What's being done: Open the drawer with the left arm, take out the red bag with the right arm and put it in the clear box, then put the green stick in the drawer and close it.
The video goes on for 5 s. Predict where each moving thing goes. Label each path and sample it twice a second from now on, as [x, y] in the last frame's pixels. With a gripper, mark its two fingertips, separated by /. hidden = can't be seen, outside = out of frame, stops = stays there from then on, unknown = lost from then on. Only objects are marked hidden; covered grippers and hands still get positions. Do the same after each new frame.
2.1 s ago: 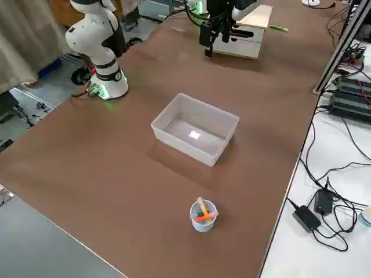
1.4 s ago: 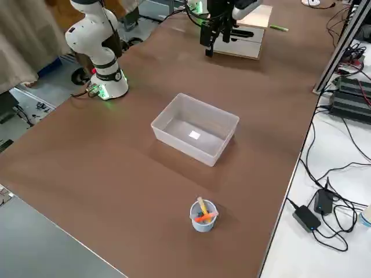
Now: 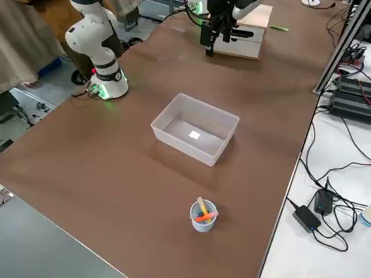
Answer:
white drawer with black handle: [238, 27] [238, 27] [238, 28] [237, 28] [237, 29] [236, 30] [236, 32] [235, 33] [234, 35] [233, 38] [233, 39]
red bag: hidden hidden hidden hidden hidden [237, 27] [236, 28] [235, 30] [234, 32] [233, 35] [232, 36]
robot's left gripper: [251, 5]/[252, 0] [238, 26]/[240, 19] [233, 36]/[237, 27] [233, 39]/[237, 30] [233, 40]/[235, 34] [232, 38]/[233, 37] [230, 41]/[231, 40] [229, 43]/[230, 42] [227, 45]/[227, 45] [226, 47]/[227, 46] [221, 43]/[224, 39]

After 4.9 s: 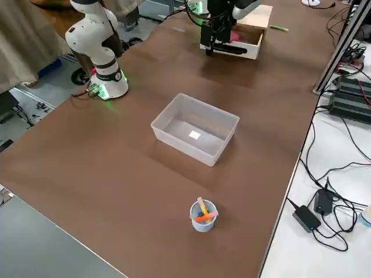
robot's left gripper: [221, 44]/[225, 40] [227, 34]/[230, 26] [248, 12]/[251, 5] outside outside [279, 1]/outside [278, 17]/[282, 12] [281, 23]/[284, 18] [280, 28]/[282, 23] [280, 27]/[281, 26] [282, 25]/[283, 24]
robot's right gripper: [211, 54]/[226, 41] [211, 54]/[226, 41] [211, 54]/[226, 41] [211, 53]/[226, 41] [211, 54]/[226, 42] [218, 63]/[230, 52] [227, 62]/[243, 56] [223, 43]/[240, 42] [220, 21]/[236, 23] [223, 23]/[238, 28] [226, 29]/[240, 34]

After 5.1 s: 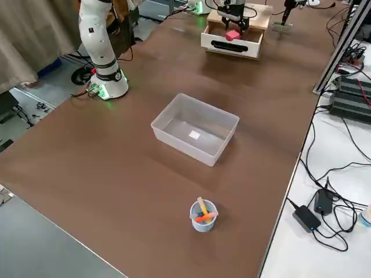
red bag: [233, 35] [232, 35] [231, 35] [230, 34] [228, 34] [230, 32] [233, 30] [236, 28] [235, 53] [225, 84] [216, 115]
green stick: [283, 24] hidden hidden hidden hidden hidden hidden [270, 3] hidden hidden [240, 37]
robot's left gripper: [284, 23]/[285, 22] [290, 8]/[290, 7] outside outside outside outside outside [267, 3]/[266, 2] [251, 18]/[251, 17] [242, 25]/[242, 24] [244, 24]/[246, 20]
robot's right gripper: [228, 30]/[241, 35] [228, 32]/[242, 37] [225, 33]/[238, 38] [223, 32]/[236, 39] [221, 32]/[233, 38] [223, 33]/[232, 38] [226, 34]/[235, 37] [231, 29]/[241, 32] [229, 53]/[241, 53] [220, 90]/[229, 84] [218, 126]/[223, 116]

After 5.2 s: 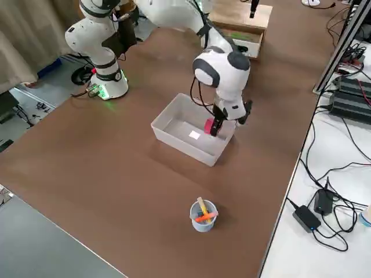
white drawer with black handle: [233, 38] [233, 38] [233, 38] [233, 38] [233, 38] [233, 38] [234, 35] [238, 27] stops
red bag: [212, 127] [212, 133] [213, 140] [213, 147] stops
robot's left gripper: [252, 15]/[254, 10] outside outside outside outside outside outside stops
robot's right gripper: [215, 134]/[220, 123] [216, 134]/[222, 118] [223, 102]/[231, 87] [225, 63]/[236, 56] [226, 66]/[227, 65] [227, 67]/[227, 67] [224, 56]/[224, 56] [224, 40]/[224, 40] [233, 53]/[233, 53] [228, 69]/[230, 68] [214, 72]/[227, 60]

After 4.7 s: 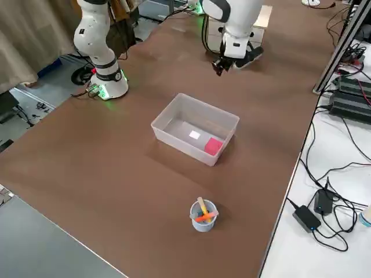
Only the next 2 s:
robot's right gripper: [219, 73]/[226, 68] [218, 65]/[231, 51] [226, 60]/[236, 46] [214, 58]/[225, 44] [201, 47]/[215, 34]

